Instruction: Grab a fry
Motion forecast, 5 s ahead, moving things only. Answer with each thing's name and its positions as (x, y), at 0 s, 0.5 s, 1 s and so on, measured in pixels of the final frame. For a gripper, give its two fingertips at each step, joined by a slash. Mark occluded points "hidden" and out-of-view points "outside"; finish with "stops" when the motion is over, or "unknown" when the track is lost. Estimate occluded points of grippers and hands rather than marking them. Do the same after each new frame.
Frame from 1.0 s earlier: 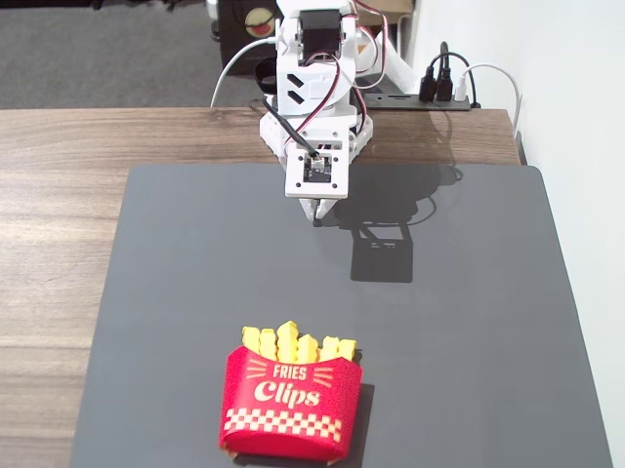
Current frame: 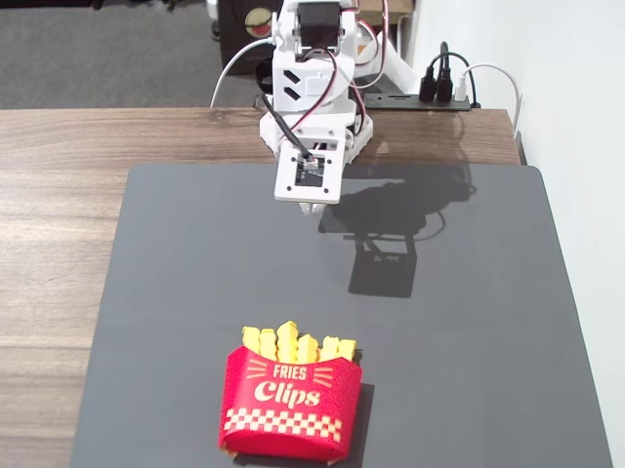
yellow crinkle fry clip: (287, 367) (287, 367) (287, 367) (287, 368) (287, 370) (289, 371) (290, 371) (293, 349) (299, 313) (293, 310) (284, 317)
gripper: (310, 212)/(311, 212) (280, 233)/(286, 234) (270, 278)/(298, 280) (268, 318)/(301, 321) (271, 337)/(305, 340) (278, 343)/(292, 344) (278, 340)/(287, 341) (285, 310)/(294, 311) (291, 263)/(300, 263) (286, 231)/(292, 231) (281, 230)/(294, 231)

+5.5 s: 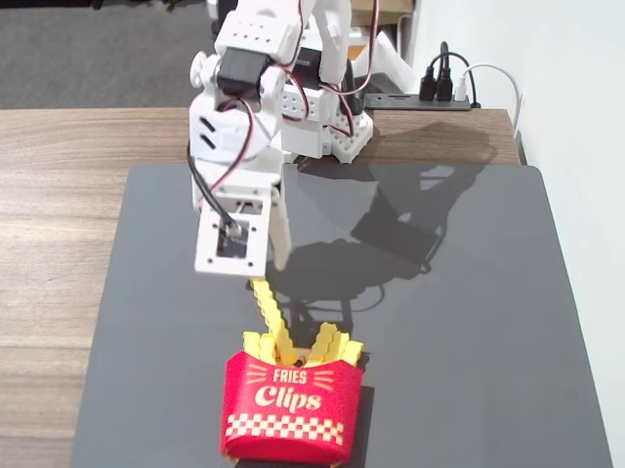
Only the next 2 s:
yellow crinkle fry clip: (274, 324) (274, 330) (274, 337) (276, 313) (280, 259)
gripper: (232, 266)/(264, 269) (247, 292)/(285, 292) (248, 299)/(264, 300) (256, 293)/(265, 294) (276, 240)/(284, 241)

